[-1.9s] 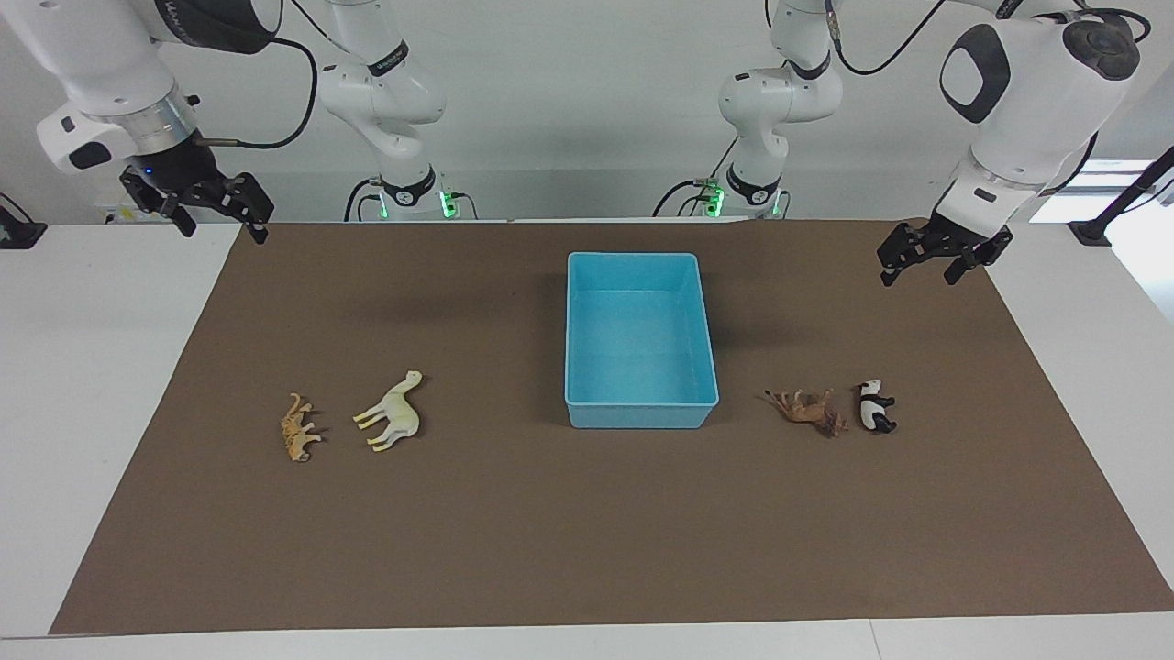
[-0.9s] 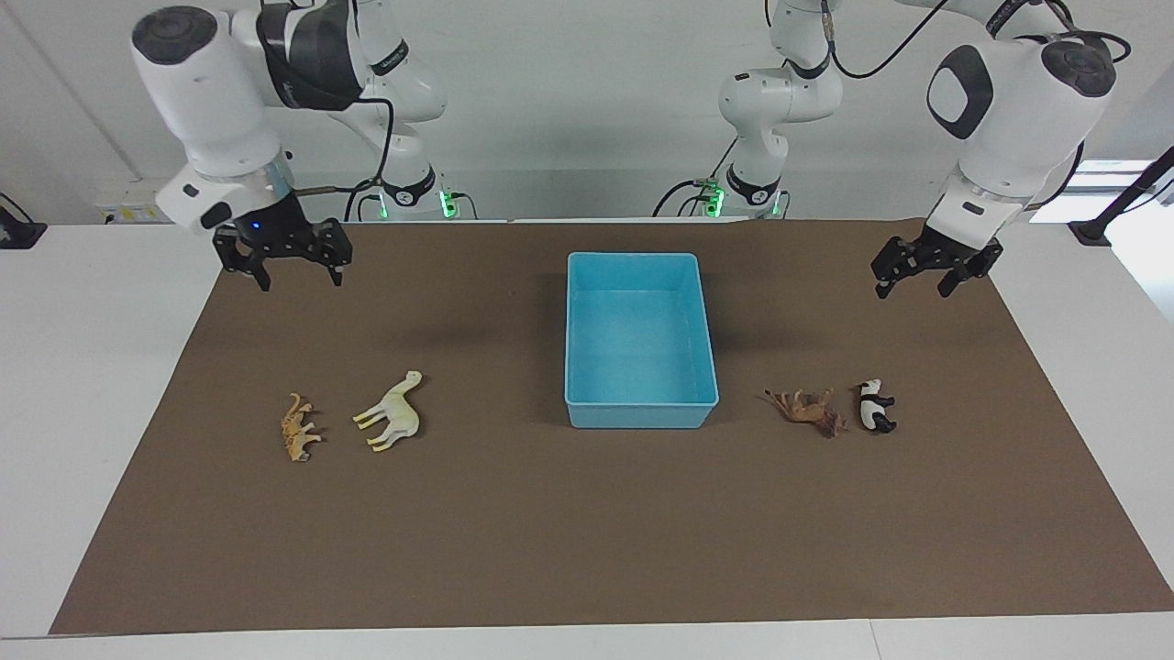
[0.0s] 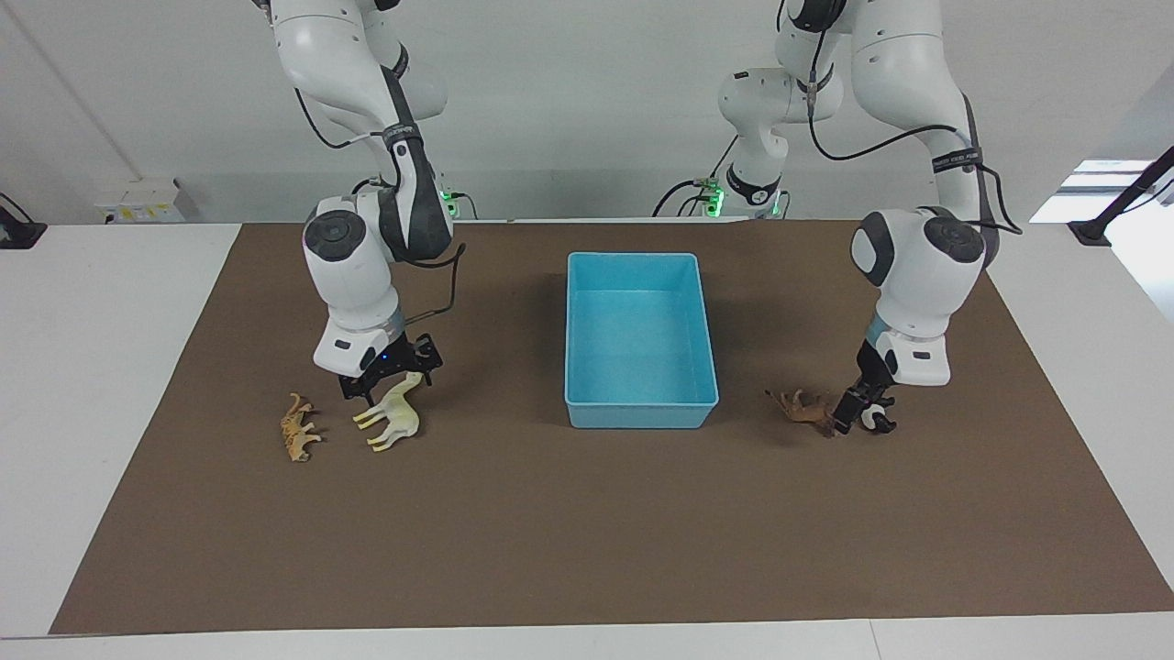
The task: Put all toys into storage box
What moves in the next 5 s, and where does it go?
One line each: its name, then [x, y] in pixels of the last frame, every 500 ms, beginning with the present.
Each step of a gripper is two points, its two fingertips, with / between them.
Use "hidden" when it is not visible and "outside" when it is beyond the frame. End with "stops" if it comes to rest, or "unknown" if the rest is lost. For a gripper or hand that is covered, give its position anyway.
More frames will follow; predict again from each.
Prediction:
cream toy horse: [393, 414] [393, 414] [394, 416] [393, 413] [333, 365] [304, 312] [379, 281] [523, 291] [619, 322] [615, 344] [613, 343]
brown toy lion: [809, 411] [809, 411] [809, 411] [812, 412] [753, 365] [664, 353] [634, 349] [637, 347] [639, 347] stops
robot's left gripper: [849, 428]/[875, 399] [824, 436]/[852, 408] [819, 434]/[843, 411] [829, 432]/[842, 420] [809, 384]/[824, 372] [660, 359]/[682, 346] [734, 358]/[777, 339] [875, 364]/[926, 359] [866, 380]/[913, 375] [851, 386]/[895, 379] [857, 390]/[883, 386]
robot's right gripper: [372, 402]/[425, 383] [370, 423]/[420, 402] [387, 425]/[416, 412] [389, 420]/[411, 410] [330, 381]/[357, 372] [293, 308]/[323, 300] [357, 284]/[386, 280] [557, 278]/[583, 277] [618, 319]/[640, 319] [581, 302]/[634, 308] [418, 341]/[479, 335]

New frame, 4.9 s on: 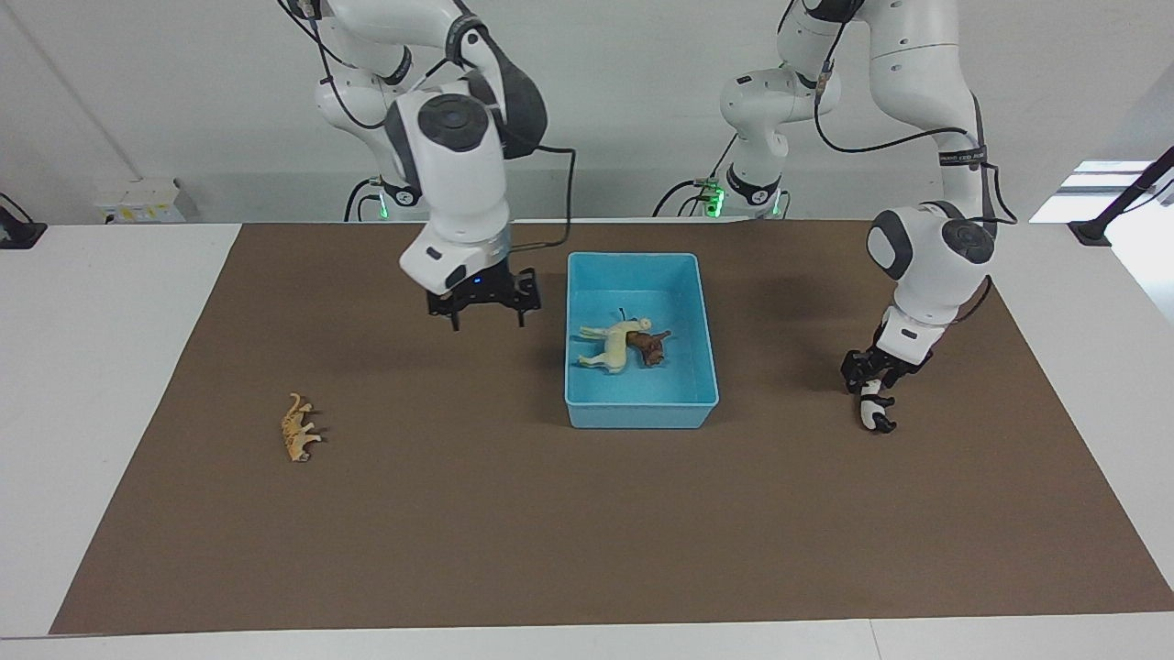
toy panda: [875, 407] [874, 408] [749, 367] [648, 343] [644, 377] stops
orange toy tiger: [299, 427] [299, 427] [299, 427] [299, 428] [297, 430] [305, 428] [402, 385] [591, 310] [631, 317] [634, 322] [637, 326]
robot's left gripper: [853, 389]/[889, 383] [866, 392]/[885, 389] [761, 344]/[780, 337] [616, 320]/[634, 314] [618, 326]/[657, 309] [768, 327]/[813, 308] [863, 277]/[919, 271] [873, 273]/[929, 268] [853, 264]/[911, 262] [859, 265]/[918, 262] [864, 271]/[924, 270]
robot's right gripper: [468, 324]/[527, 322] [304, 387]/[364, 370] [271, 407]/[327, 387] [273, 432]/[327, 413] [279, 442]/[315, 430] [290, 439]/[309, 432] [374, 382]/[395, 378] [589, 308]/[608, 307] [615, 306]/[647, 306] [531, 311]/[588, 314] [303, 322]/[370, 314]

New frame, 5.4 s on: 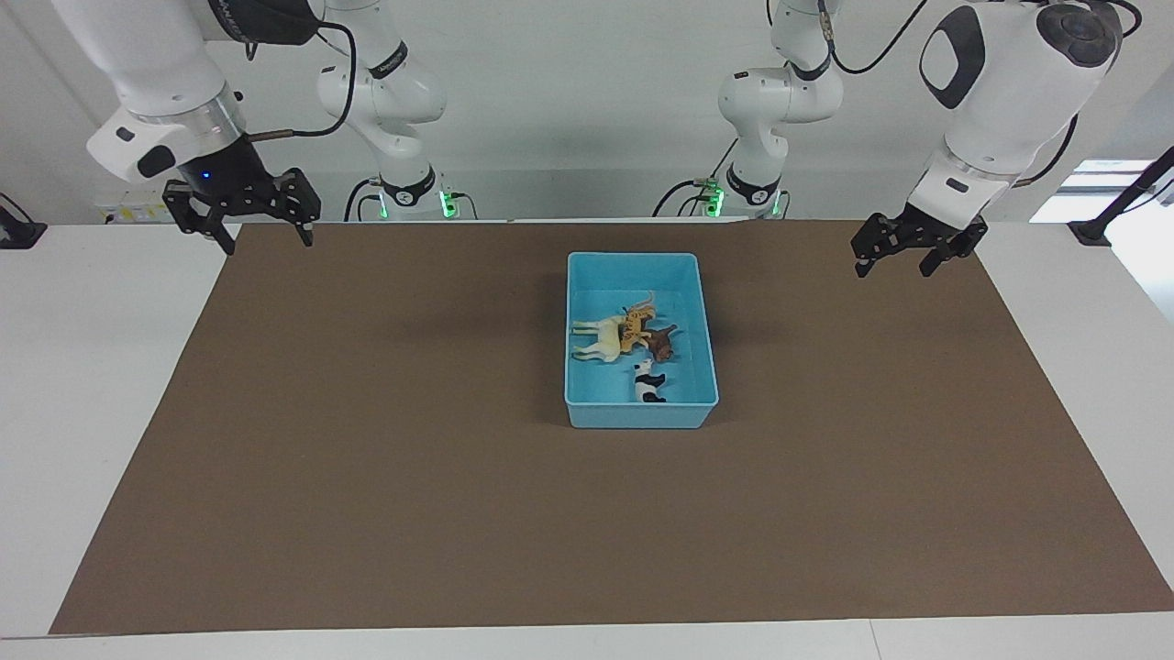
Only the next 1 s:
robot's right gripper: [233, 250]/[305, 242] [212, 239]/[284, 235] [214, 222]/[284, 219]

